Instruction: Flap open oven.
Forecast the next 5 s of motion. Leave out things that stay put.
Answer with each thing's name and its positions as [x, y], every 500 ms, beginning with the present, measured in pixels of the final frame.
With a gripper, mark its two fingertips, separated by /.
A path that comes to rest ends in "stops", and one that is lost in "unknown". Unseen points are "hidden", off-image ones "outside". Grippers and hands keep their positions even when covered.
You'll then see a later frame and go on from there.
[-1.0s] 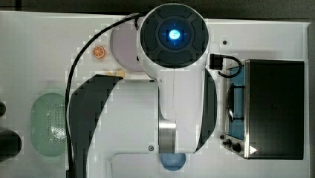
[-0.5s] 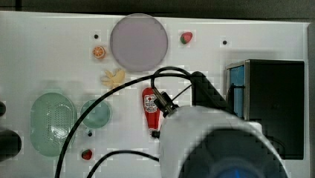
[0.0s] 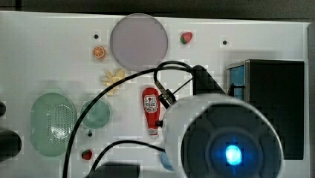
blue oven door with black handle: [236, 102] hidden [236, 102] [236, 102] [236, 102] [236, 102] [234, 102] [229, 102] [217, 102] [209, 101] [209, 101]
gripper: [185, 123]/[176, 111] [199, 117]/[191, 108] [234, 108]/[226, 104] [250, 104]/[241, 102] [249, 109]/[241, 108] [244, 108]/[235, 107] [242, 106]/[234, 106] [229, 103]/[222, 103] [208, 100]/[201, 101] [190, 104]/[184, 105] [184, 97]/[179, 97]

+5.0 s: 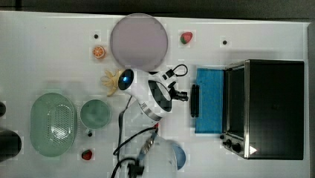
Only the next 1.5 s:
gripper: [185, 98]/[180, 98] [169, 81]/[163, 76] [176, 93]/[169, 85] [179, 114]/[172, 104]

